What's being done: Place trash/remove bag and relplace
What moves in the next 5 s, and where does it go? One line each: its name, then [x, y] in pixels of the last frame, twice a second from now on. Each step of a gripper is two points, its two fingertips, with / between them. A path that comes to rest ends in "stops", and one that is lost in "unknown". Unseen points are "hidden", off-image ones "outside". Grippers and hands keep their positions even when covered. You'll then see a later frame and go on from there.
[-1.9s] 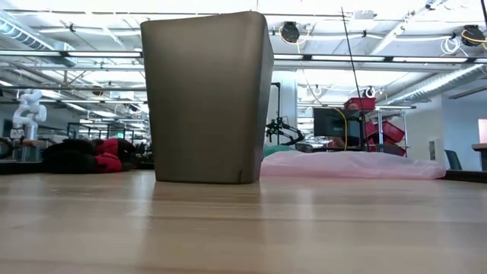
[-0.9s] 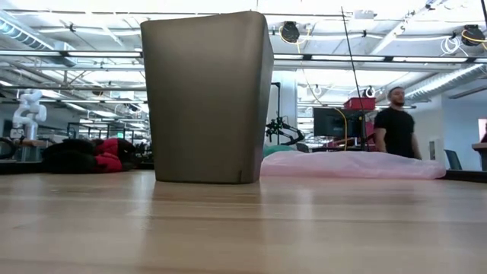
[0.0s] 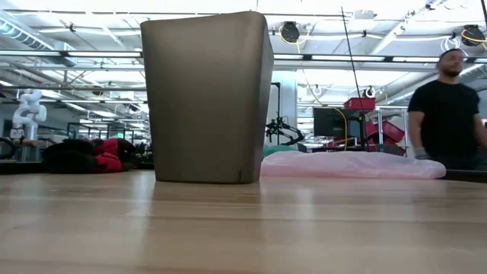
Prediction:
green trash bag: hidden hidden hidden [266, 5] [261, 5] [225, 25] [188, 80] [174, 98] [165, 103] [156, 110] [147, 121]
robot's right gripper: outside outside outside outside outside outside [182, 28]/[182, 28] [160, 61]/[162, 64] [153, 45]/[161, 63] [160, 23]/[166, 40] [176, 19]/[179, 31]

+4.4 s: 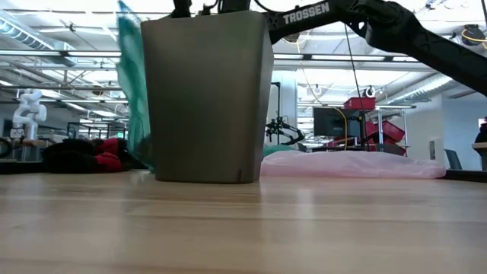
gray trash bin: [207, 96] [207, 96] [207, 96] [207, 96] [207, 96] [207, 96] [207, 96] [207, 96] [207, 96] [210, 95] [235, 90]
green trash bag: [158, 108] [149, 118] [140, 129] [136, 132] [134, 133] stops
robot's left gripper: outside outside outside [190, 55]/[190, 55] [194, 127]/[194, 127] [194, 140]/[194, 140] [186, 54]/[186, 54] [176, 26]/[176, 26] [172, 27]/[172, 27] [167, 29]/[167, 29] [167, 28]/[167, 28]
robot's right gripper: [160, 19]/[165, 37] [167, 29]/[172, 44] outside outside outside outside outside [253, 4]/[253, 4] [221, 1]/[221, 1] [251, 46]/[251, 46] outside

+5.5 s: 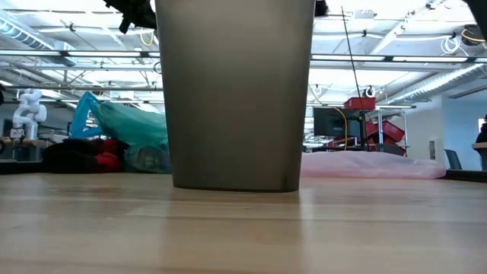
pink trash bag: [348, 165] [348, 165] [348, 165] [348, 165] [347, 161] [337, 142] [317, 93] [290, 49] [258, 42] [234, 44] [234, 47]
robot's left gripper: [167, 28]/[167, 28] [170, 26]/[170, 26] [169, 27]/[169, 27] [169, 28]/[169, 28] [167, 27]/[167, 27] [167, 27]/[167, 27] [169, 25]/[169, 25] [170, 24]/[170, 24] [171, 24]/[171, 24] [174, 13]/[174, 13] outside
robot's right gripper: [275, 10]/[275, 10] [299, 105]/[303, 109] [310, 147]/[316, 149] [318, 162]/[323, 164] [313, 157]/[313, 157] [303, 94]/[303, 94] outside outside outside outside outside

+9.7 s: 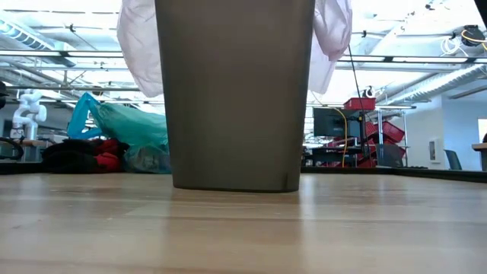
pink trash bag: [234, 42] [236, 40] [240, 50] [246, 56] [251, 60] [258, 61] [267, 66] [268, 68] [265, 75] [265, 40] [263, 15]
robot's left gripper: outside outside outside outside outside outside outside outside [213, 6]/outside outside outside

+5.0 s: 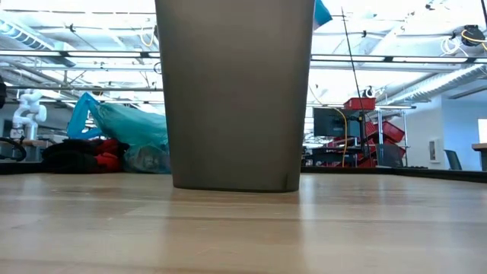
pink trash bag: [263, 15] [274, 9] hidden hidden hidden hidden hidden hidden hidden hidden hidden

